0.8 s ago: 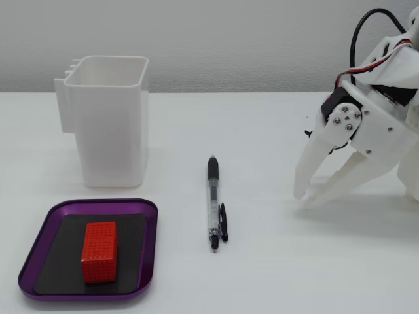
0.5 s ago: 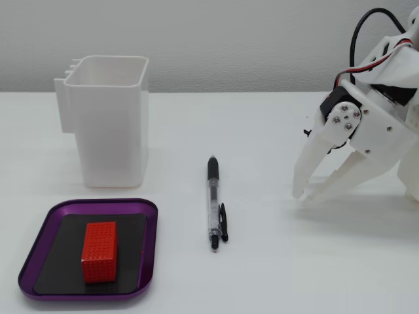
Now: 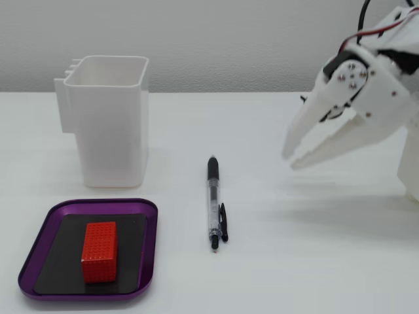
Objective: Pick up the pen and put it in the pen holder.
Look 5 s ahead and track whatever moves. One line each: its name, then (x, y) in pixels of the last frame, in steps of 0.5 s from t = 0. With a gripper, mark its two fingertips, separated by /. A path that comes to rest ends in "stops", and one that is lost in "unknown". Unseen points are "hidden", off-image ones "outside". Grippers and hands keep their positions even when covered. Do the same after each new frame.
black and clear pen: (215, 203) (215, 203) (215, 203) (215, 203) (224, 209) hidden hidden hidden hidden hidden (57, 48)
white robot gripper: (285, 157)/(293, 167) (254, 154)/(268, 159) (199, 167)/(240, 173) (193, 200)/(238, 204) (211, 207)/(235, 210) outside outside outside outside outside (62, 42)/(69, 58)

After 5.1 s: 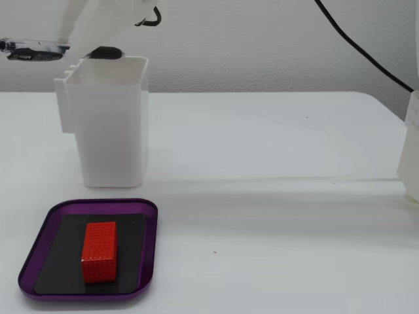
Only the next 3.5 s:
black and clear pen: (55, 50) (83, 87) (97, 110) stops
white robot gripper: (60, 43)/(67, 60) (50, 39)/(67, 60) (67, 27)/(90, 54) outside (266, 141)/(297, 162) (272, 179)/(299, 198) (301, 199)/(309, 207) (305, 203)/(312, 208)

